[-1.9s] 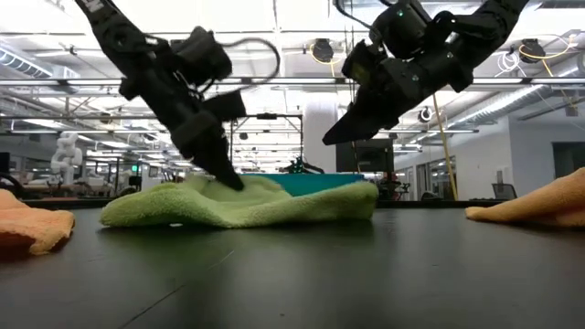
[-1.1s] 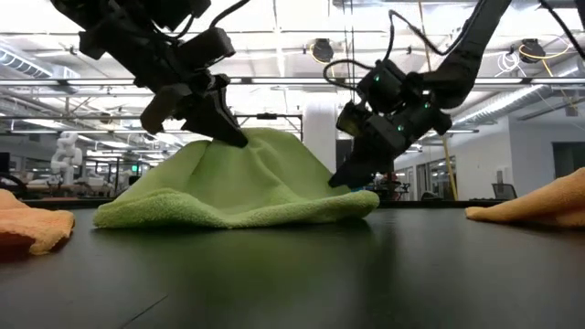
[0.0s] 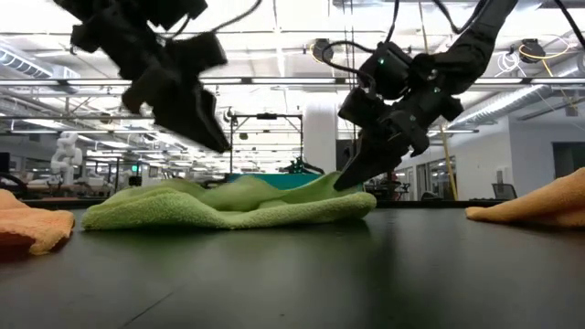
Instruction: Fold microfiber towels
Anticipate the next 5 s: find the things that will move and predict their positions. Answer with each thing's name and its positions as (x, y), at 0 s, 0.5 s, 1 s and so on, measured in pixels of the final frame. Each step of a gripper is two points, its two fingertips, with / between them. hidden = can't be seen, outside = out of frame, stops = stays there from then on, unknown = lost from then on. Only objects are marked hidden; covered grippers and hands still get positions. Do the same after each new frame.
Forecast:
green microfiber towel: (231, 204) (232, 202) (232, 202) (232, 202) (232, 202) (232, 202) (233, 202) (237, 200) (255, 160) (255, 124) (244, 94)
left gripper: (222, 153)/(231, 148) (249, 147)/(254, 143) (239, 175)/(245, 173) (223, 186)/(230, 182) (228, 184)/(243, 178) (228, 197)/(254, 192) (232, 202)/(252, 198) (243, 178)/(249, 175) (226, 88)/(231, 84) (207, 34)/(212, 32) (190, 4)/(194, 4)
right gripper: (337, 191)/(334, 186) (334, 181)/(330, 176) (334, 181)/(330, 176) (334, 181)/(329, 176) (334, 181)/(329, 176) (334, 181)/(329, 176) (334, 181)/(329, 176) (333, 181)/(328, 176) (337, 98)/(333, 93) (339, 54)/(335, 48) (338, 35)/(335, 29)

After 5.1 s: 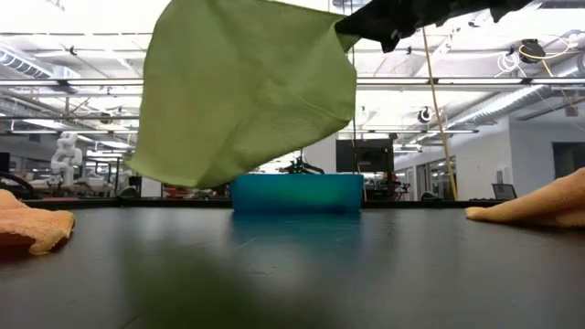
green microfiber towel: (242, 90) (240, 103) (260, 94) (360, 142) (443, 185) (443, 191) (443, 191) (441, 191) (419, 187) (364, 179) (310, 170)
left gripper: (187, 0)/(192, 0) (182, 0)/(187, 0) (160, 0)/(165, 0) (154, 40)/(160, 37) (188, 103)/(194, 95) (258, 169)/(268, 156) (299, 215)/(311, 204) (298, 214)/(306, 208) (282, 200)/(287, 197) (242, 167)/(247, 163) (202, 133)/(208, 130)
right gripper: (338, 32)/(335, 27) (338, 41)/(335, 36) (356, 0)/(351, 0) (366, 40)/(362, 37) (367, 94)/(362, 89) (364, 115)/(359, 111) (364, 115)/(359, 110) (363, 114)/(359, 109) (362, 112)/(358, 107) (360, 108)/(356, 104) (358, 105)/(354, 100)

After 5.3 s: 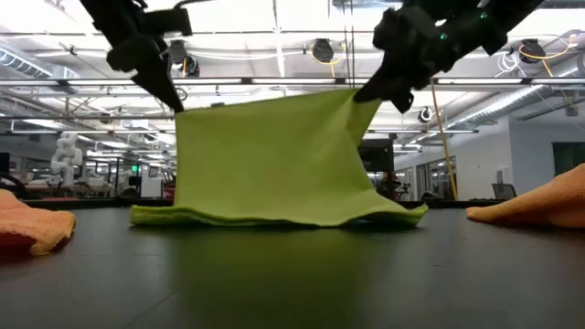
green microfiber towel: (277, 164) (284, 133) (280, 126) (282, 152) (293, 176) (304, 181) (307, 182) (308, 190) (311, 201) (312, 206) (313, 211)
left gripper: (178, 113)/(184, 110) (172, 43)/(178, 39) (166, 16)/(171, 12) (165, 65)/(170, 61) (175, 118)/(180, 115) (189, 130)/(193, 126) (190, 144)/(196, 140) (170, 153)/(176, 147) (154, 163)/(161, 156) (172, 149)/(179, 142) (190, 135)/(197, 128)
right gripper: (356, 102)/(353, 98) (375, 33)/(371, 28) (391, 32)/(387, 27) (386, 91)/(382, 87) (381, 135)/(377, 130) (385, 149)/(382, 144) (388, 143)/(385, 138) (410, 163)/(405, 156) (426, 191)/(419, 185) (410, 180)/(402, 174) (393, 169)/(386, 162)

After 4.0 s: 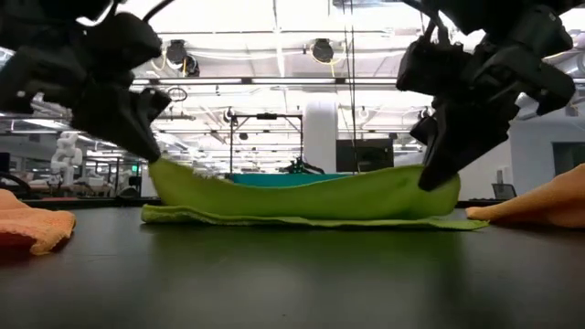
green microfiber towel: (311, 201) (312, 206) (313, 211) (314, 215) (314, 215) (314, 215) (312, 211) (312, 208) (312, 206) (313, 204) (322, 198)
left gripper: (154, 163)/(161, 156) (172, 149)/(179, 142) (190, 135)/(197, 128) (209, 121)/(215, 114) (222, 142)/(227, 135) (230, 129)/(235, 121) (303, 145)/(309, 136) (357, 161)/(367, 149) (373, 171)/(385, 158) (374, 170)/(382, 161) (374, 161)/(381, 153)
right gripper: (426, 191)/(419, 185) (410, 180)/(402, 174) (393, 169)/(386, 162) (387, 172)/(380, 164) (416, 207)/(409, 200) (433, 208)/(426, 204) (412, 196)/(405, 191) (393, 182)/(387, 177) (382, 170)/(377, 166) (383, 168)/(378, 162) (404, 169)/(396, 161)

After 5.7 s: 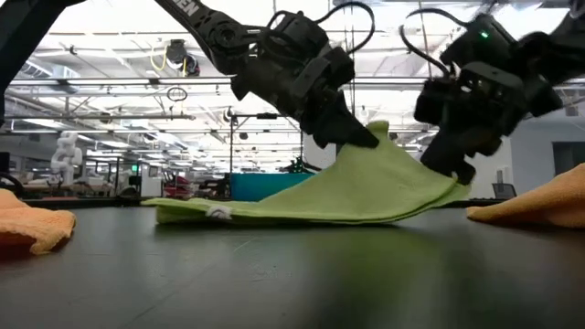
green microfiber towel: (334, 189) (338, 182) (329, 175) (306, 142) (283, 108) (269, 110) (270, 166) (271, 169) (279, 146) (291, 103) (298, 103)
left gripper: (374, 148)/(379, 142) (374, 134)/(378, 128) (370, 122)/(375, 116) (322, 75)/(327, 71) (274, 28)/(279, 27) (250, 26)/(255, 25) (263, 90)/(268, 87) (267, 111)/(270, 107) (267, 69)/(271, 65) (256, 0)/(261, 0) (251, 14)/(256, 13)
right gripper: (433, 172)/(420, 160) (442, 175)/(435, 167) (415, 157)/(409, 152) (390, 97)/(385, 93) (366, 36)/(361, 35) (350, 29)/(346, 28) (349, 102)/(345, 98) (342, 121)/(338, 115) (351, 76)/(347, 72) (365, 0)/(361, 0) (388, 14)/(383, 13)

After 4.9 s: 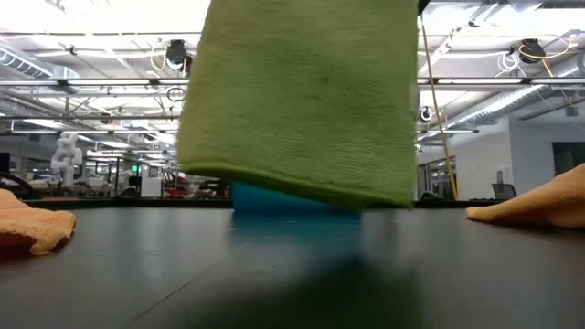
green microfiber towel: (302, 90) (282, 159) (268, 178) (266, 182) (264, 185) (262, 188) (262, 200) (259, 208) stops
left gripper: (247, 0)/(252, 0) (267, 70)/(272, 66) (258, 134)/(262, 129) (236, 152)/(241, 145) (215, 169)/(220, 162) (194, 186)/(199, 178) (192, 175)/(197, 152) (193, 147)/(199, 139) (201, 183)/(207, 170) (219, 197)/(230, 188) (231, 197)/(246, 188)
right gripper: (393, 0)/(388, 0) (367, 71)/(363, 67) (334, 136)/(330, 131) (332, 154)/(327, 148) (330, 172)/(324, 165) (328, 190)/(322, 183) (338, 178)/(331, 164) (328, 162)/(322, 153) (333, 182)/(329, 165) (335, 190)/(330, 172) (331, 194)/(326, 175)

